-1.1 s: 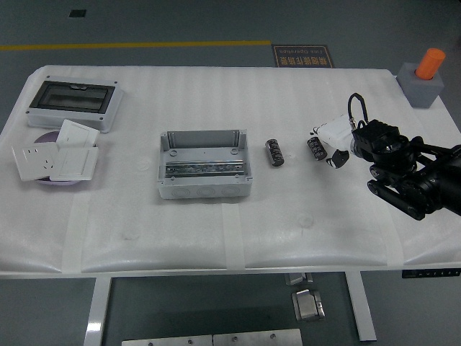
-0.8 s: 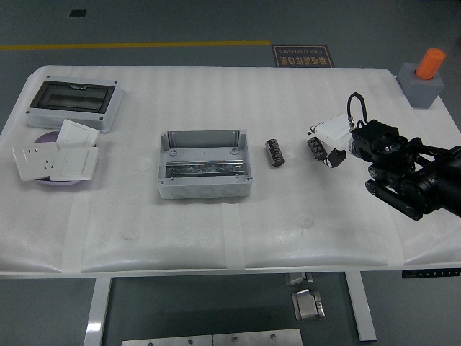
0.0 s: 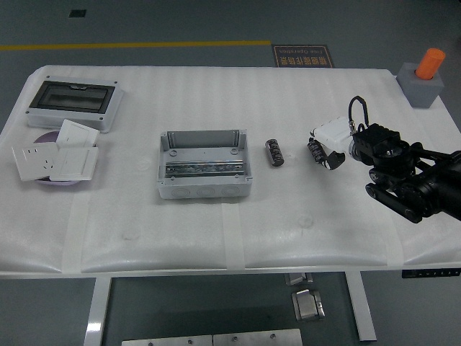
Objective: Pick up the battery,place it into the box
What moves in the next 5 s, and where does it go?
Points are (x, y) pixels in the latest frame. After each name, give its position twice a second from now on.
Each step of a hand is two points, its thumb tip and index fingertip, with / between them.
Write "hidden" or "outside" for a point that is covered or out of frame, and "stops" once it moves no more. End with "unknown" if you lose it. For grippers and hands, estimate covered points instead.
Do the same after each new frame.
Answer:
black cylindrical battery: (317, 151) (295, 126) (206, 130) (209, 171) (218, 180) stops
white five-fingered robot hand: (323, 164)/(310, 138) (300, 139)/(290, 112) (212, 146)/(200, 115) (212, 163)/(204, 114) (245, 162)/(243, 110) (265, 166)/(260, 121) (272, 164)/(263, 125) (277, 164)/(266, 134) (276, 167)/(267, 139) (277, 167)/(268, 139) (279, 164)/(270, 136)

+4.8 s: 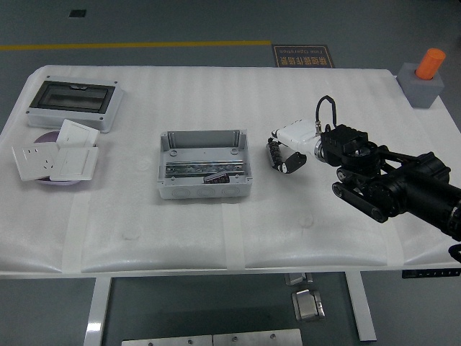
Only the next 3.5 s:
black cylindrical battery: (274, 155) (277, 146) (230, 125) (223, 142) (221, 149) stops
white five-fingered robot hand: (277, 167)/(269, 140) (282, 160)/(272, 130) (236, 144)/(225, 107) (226, 161)/(219, 125) (231, 154)/(237, 104) (336, 109)/(364, 64) (383, 88)/(422, 51) (402, 74)/(439, 46)

